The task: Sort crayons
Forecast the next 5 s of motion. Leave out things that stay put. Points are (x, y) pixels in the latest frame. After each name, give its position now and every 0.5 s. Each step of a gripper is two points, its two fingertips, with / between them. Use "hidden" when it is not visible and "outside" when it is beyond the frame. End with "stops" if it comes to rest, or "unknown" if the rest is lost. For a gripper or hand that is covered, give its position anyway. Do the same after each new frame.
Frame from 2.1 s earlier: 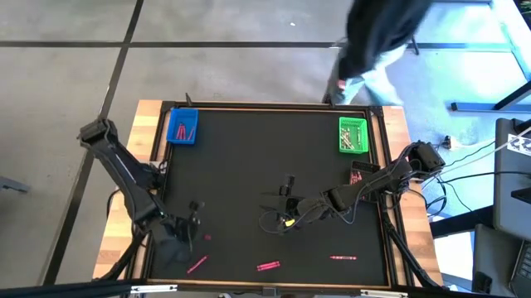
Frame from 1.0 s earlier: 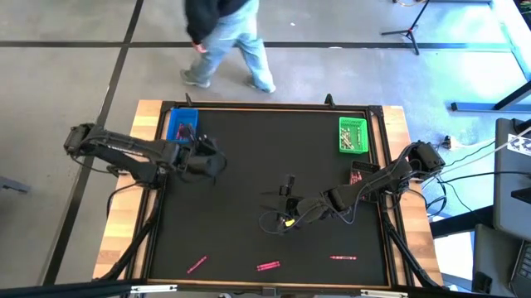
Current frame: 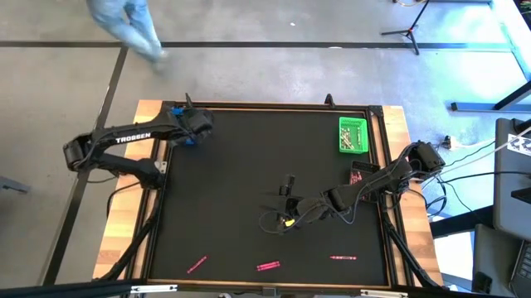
magenta crayon: (197, 265) (197, 265) (197, 265) (197, 265) hidden hidden (200, 262) (202, 249) (215, 211) (214, 175) hidden
left gripper: (182, 127)/(191, 130) (197, 141)/(206, 148) (210, 163)/(218, 173) (213, 213)/(215, 226) (199, 248)/(206, 258) (195, 257)/(202, 267) (197, 261)/(199, 265) (200, 248)/(202, 252) (212, 210)/(214, 213) (212, 174)/(214, 177) (193, 146)/(197, 147)
right gripper: (261, 193)/(259, 206) (261, 188)/(257, 201) (260, 185)/(257, 198) (256, 193)/(257, 205) (255, 201)/(257, 214) stops

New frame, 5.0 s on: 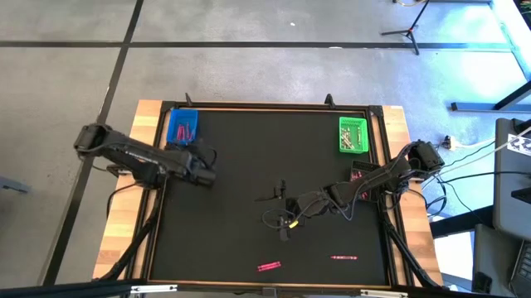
left gripper: (194, 147)/(197, 148) (182, 134)/(186, 135) (176, 132)/(186, 134) (182, 137)/(194, 141) (205, 158)/(214, 167) (220, 195)/(222, 203) (223, 207)/(220, 215) (219, 198)/(217, 207) (222, 196)/(220, 204) stops
right gripper: (254, 199)/(256, 213) (254, 199)/(256, 213) (254, 199)/(256, 213) (256, 198)/(257, 211) (262, 191)/(260, 204) (264, 189)/(262, 203) (270, 187)/(268, 201) (288, 190)/(286, 203) (309, 207)/(308, 219) (323, 226)/(322, 236) (337, 244)/(336, 253)

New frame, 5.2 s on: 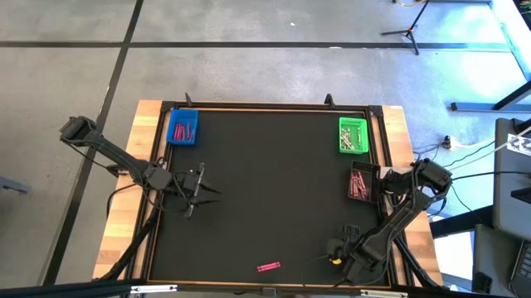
left gripper: (222, 193)/(220, 201) (222, 193)/(220, 201) (222, 192)/(220, 200) (222, 191)/(221, 199) (224, 195)/(222, 203) (227, 202)/(225, 210) (231, 209)/(228, 218) (238, 228)/(236, 236) (245, 246)/(243, 254) (252, 261)/(249, 269) (252, 260)/(251, 267)
right gripper: (344, 253)/(343, 262) (344, 245)/(344, 249) (352, 213)/(351, 216) (362, 186)/(359, 188) (348, 190)/(345, 194) (319, 207)/(316, 215) (290, 223)/(287, 237) (283, 236)/(282, 247) (277, 249)/(277, 258) (272, 259)/(273, 266) (273, 257)/(274, 261)

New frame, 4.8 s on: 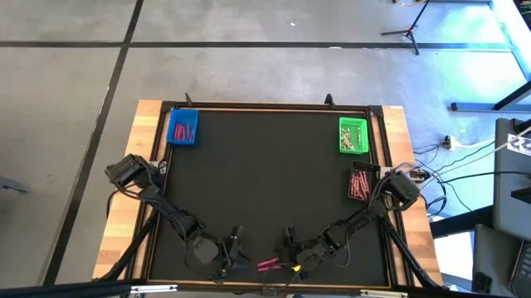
magenta crayon: (268, 262) (267, 256) (265, 243) (268, 220) (289, 191) (316, 175) hidden hidden hidden hidden hidden
left gripper: (252, 261)/(251, 268) (249, 259)/(247, 265) (241, 258)/(240, 261) (238, 239)/(238, 240) (238, 230)/(239, 235) (240, 228)/(242, 238) stops
right gripper: (273, 258)/(274, 262) (273, 252)/(274, 256) (273, 242)/(273, 245) (269, 228)/(268, 231) (283, 206)/(282, 209) (320, 171)/(318, 174) (337, 163)/(335, 166) (340, 160)/(338, 163) (340, 160)/(337, 163) (337, 161)/(334, 165) (335, 163)/(333, 166)

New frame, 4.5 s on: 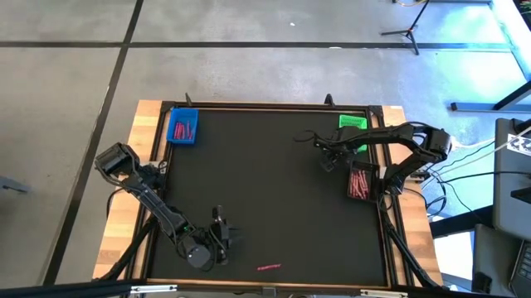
magenta crayon: hidden hidden (334, 166) (333, 166) (332, 166) (331, 167) (311, 180) (289, 195) (277, 208) (266, 220) (261, 230)
left gripper: (241, 228)/(243, 238) (241, 228)/(243, 238) (241, 228)/(243, 238) (241, 228)/(243, 238) (241, 227)/(243, 237) (241, 227)/(243, 237) (241, 225)/(244, 235) (242, 223)/(244, 234) (242, 222)/(245, 235) (244, 224)/(247, 238) (250, 234)/(250, 249)
right gripper: (337, 161)/(334, 165) (335, 163)/(333, 166) (334, 164)/(333, 167) (334, 164)/(333, 167) (333, 164)/(332, 167) (331, 165)/(329, 168) (305, 176)/(305, 179) (279, 189)/(279, 193) (271, 205)/(271, 208) (264, 219)/(265, 223) (259, 229)/(260, 232)

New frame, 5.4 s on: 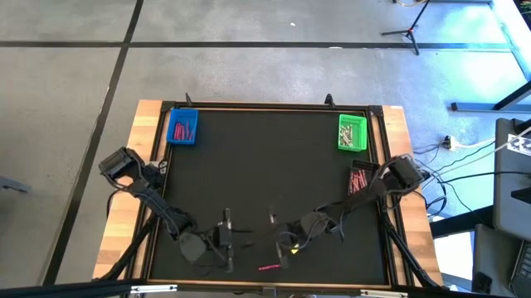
magenta crayon: (244, 247) (246, 244) (245, 241) (237, 227) (230, 201) hidden hidden hidden hidden hidden (184, 122)
left gripper: (253, 231)/(253, 250) (251, 237)/(251, 246) (247, 239)/(247, 243) (238, 225)/(239, 228) (228, 200)/(231, 203) (216, 171)/(218, 174) (197, 147)/(199, 148) (186, 130)/(189, 132) (191, 135)/(195, 138) (212, 162)/(217, 169) (228, 183)/(234, 194)
right gripper: (241, 245)/(242, 248) (244, 242)/(246, 246) (250, 235)/(253, 244) (259, 230)/(262, 243) stops

